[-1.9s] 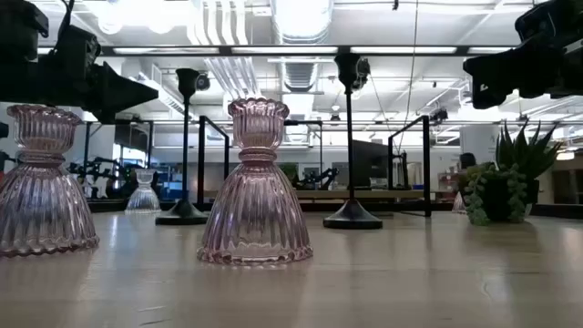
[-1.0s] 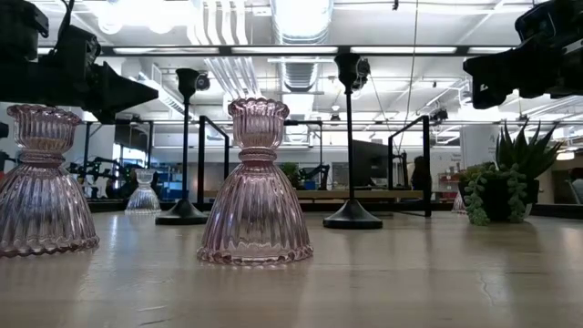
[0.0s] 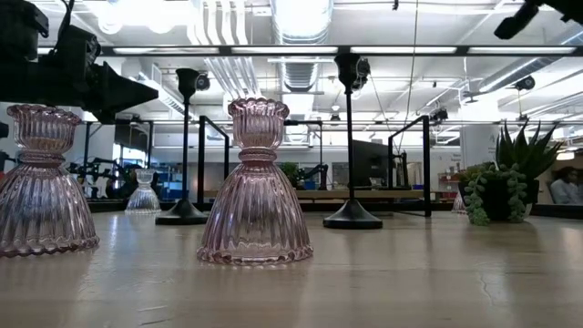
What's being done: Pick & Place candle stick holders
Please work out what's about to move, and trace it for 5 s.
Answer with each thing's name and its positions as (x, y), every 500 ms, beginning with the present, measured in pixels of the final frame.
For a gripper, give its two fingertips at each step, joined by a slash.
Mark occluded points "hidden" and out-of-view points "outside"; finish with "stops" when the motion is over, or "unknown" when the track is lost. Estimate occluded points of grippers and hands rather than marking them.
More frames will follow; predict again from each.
robot's right gripper: outside outside outside (459, 48)/(459, 48) (461, 86)/(461, 86) (453, 119)/(453, 119) (452, 128)/(452, 128) (445, 132)/(455, 132) (449, 144)/(461, 143) (472, 143)/(485, 141) (467, 150)/(479, 151)

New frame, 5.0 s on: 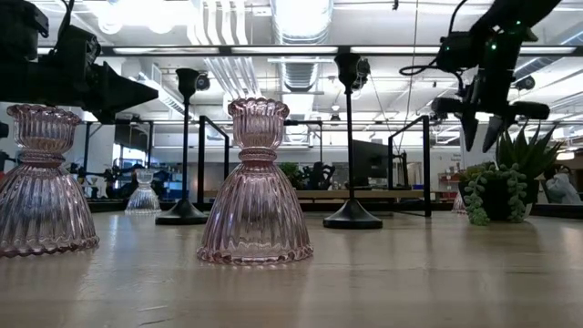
pink glass candle holder: (467, 195) (467, 195) (470, 195) (469, 195) (468, 195) (466, 194) (479, 184) (476, 160) (442, 102) (410, 79) (379, 101)
robot's right gripper: (467, 150)/(479, 151) (473, 163)/(484, 163) (475, 179)/(486, 179) (476, 181)/(482, 181) (471, 184)/(481, 185) (475, 182)/(478, 182) (486, 173)/(487, 173) (481, 145)/(482, 145) (448, 74)/(448, 74) (413, 54)/(413, 54) (381, 86)/(381, 86)

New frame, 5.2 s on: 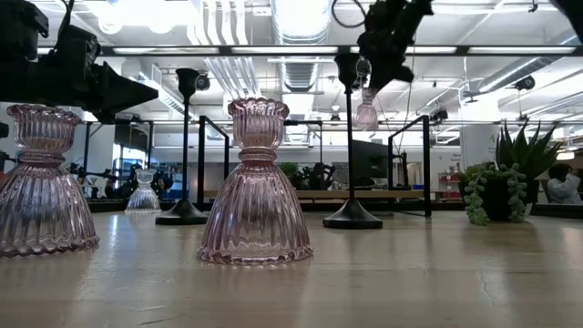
pink glass candle holder: (367, 109) (369, 142) (371, 155) (372, 167) stops
robot's right gripper: (371, 94)/(371, 94) (369, 125)/(369, 125) (371, 137)/(371, 138) (371, 151)/(371, 151) (372, 156)/(372, 156) (373, 156)/(373, 156) (369, 157)/(370, 159) (370, 148)/(373, 150) (369, 106)/(371, 108) (359, 51)/(361, 55) (352, 17)/(353, 25)

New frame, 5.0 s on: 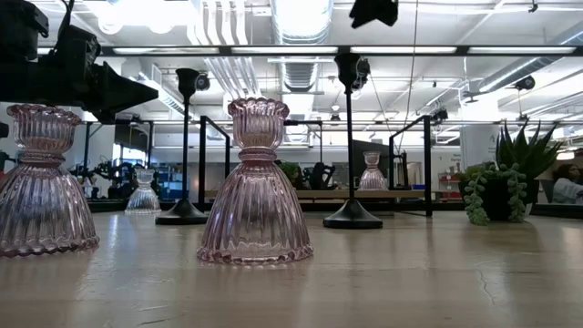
clear glass candle holder: hidden hidden hidden hidden hidden hidden hidden hidden (375, 23) (335, 73) (337, 137)
robot's right gripper: (352, 17)/(353, 25) outside outside outside outside outside outside outside outside (338, 64)/(338, 65) (339, 123)/(339, 123)

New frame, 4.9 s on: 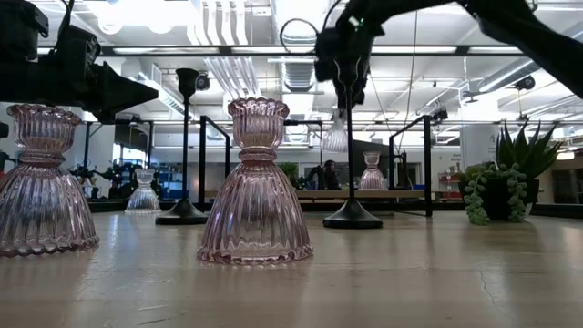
clear glass candle holder: (337, 131) (340, 155) (343, 165) stops
robot's right gripper: (340, 117)/(340, 118) (342, 144)/(342, 144) (344, 152)/(344, 152) (349, 157)/(349, 158) (348, 159)/(349, 160) (344, 156)/(346, 159) (344, 132)/(346, 136) (346, 66)/(348, 71) (394, 16)/(394, 24) (481, 14)/(481, 14) (514, 17)/(514, 17)

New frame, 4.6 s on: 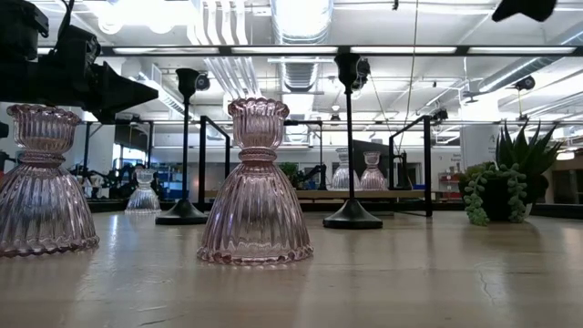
robot's left gripper: (156, 98)/(155, 97) (156, 98)/(155, 97) (156, 98)/(155, 97) (156, 91)/(156, 90) (155, 88)/(155, 86) (149, 17)/(150, 15) outside outside outside outside outside
robot's right gripper: (492, 20)/(492, 20) (520, 23)/(520, 23) (534, 36)/(534, 36) (527, 38)/(527, 38) stops

